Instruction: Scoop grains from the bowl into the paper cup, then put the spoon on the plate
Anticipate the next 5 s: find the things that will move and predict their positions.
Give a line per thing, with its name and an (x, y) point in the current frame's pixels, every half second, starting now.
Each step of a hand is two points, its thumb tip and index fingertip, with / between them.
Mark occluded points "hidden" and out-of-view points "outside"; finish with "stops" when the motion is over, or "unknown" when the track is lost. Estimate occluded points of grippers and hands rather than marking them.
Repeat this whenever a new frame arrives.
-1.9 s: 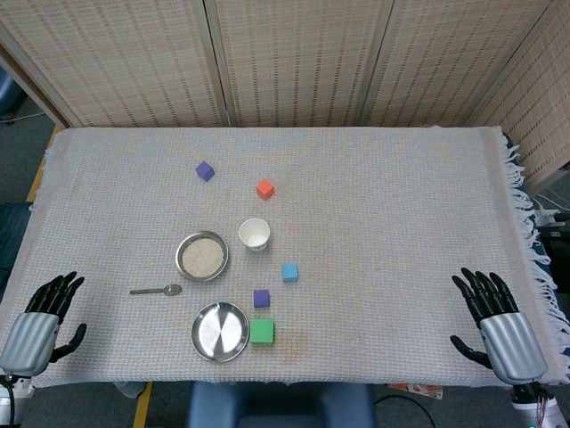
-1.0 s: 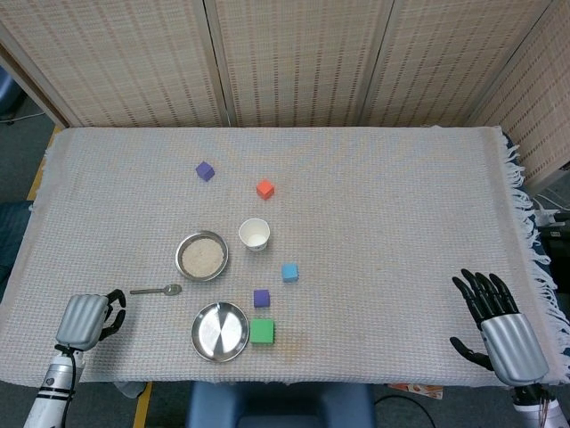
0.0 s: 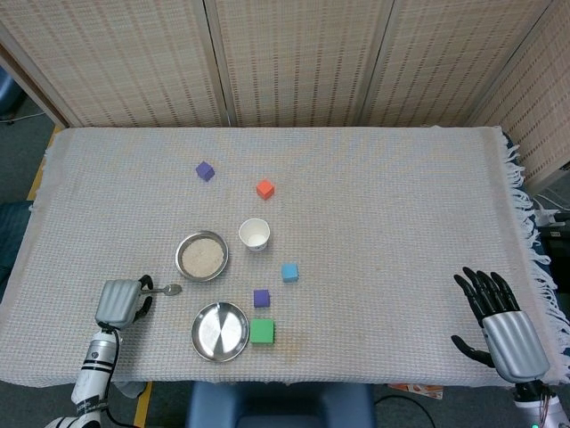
small metal spoon: (156, 291) (156, 291) (156, 291) (154, 290) (151, 283) (155, 267) (174, 255) (181, 252) (183, 252) stops
left robot hand: (150, 297)/(151, 288) (151, 294)/(151, 286) (146, 293)/(146, 288) (144, 293)/(144, 288) (138, 286)/(138, 279) (141, 269)/(141, 262) (164, 256)/(165, 245) (176, 253)/(180, 240) (179, 253)/(185, 243) (182, 256)/(190, 245) (174, 257)/(178, 241)
right robot hand: (452, 336)/(454, 276) (453, 335)/(456, 274) (452, 337)/(454, 276) (451, 338)/(452, 276) (450, 340)/(451, 278) (450, 342)/(452, 280) (452, 345)/(452, 282) (450, 350)/(449, 286) stops

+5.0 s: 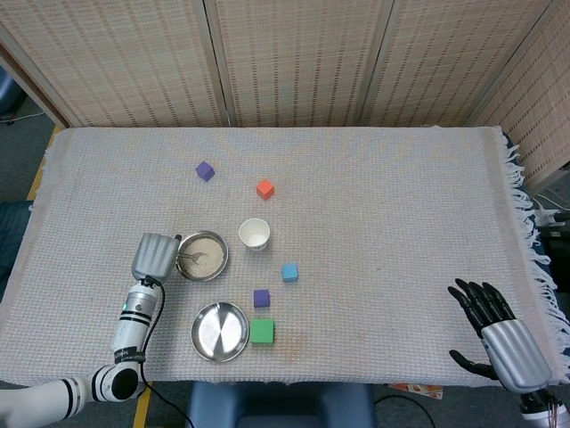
small metal spoon: (184, 256) (184, 254) (193, 242) (212, 233) (226, 230) (228, 225) (229, 225) (228, 225) (232, 237) (217, 303) (217, 322)
left robot hand: (174, 257)/(178, 241) (171, 256)/(171, 248) (179, 245)/(178, 238) (199, 235)/(198, 229) (215, 232)/(214, 226) (217, 227)/(220, 213) (222, 227)/(230, 214) (223, 228)/(233, 218) (217, 238)/(221, 223) (201, 302)/(204, 295) (204, 320)/(209, 307)

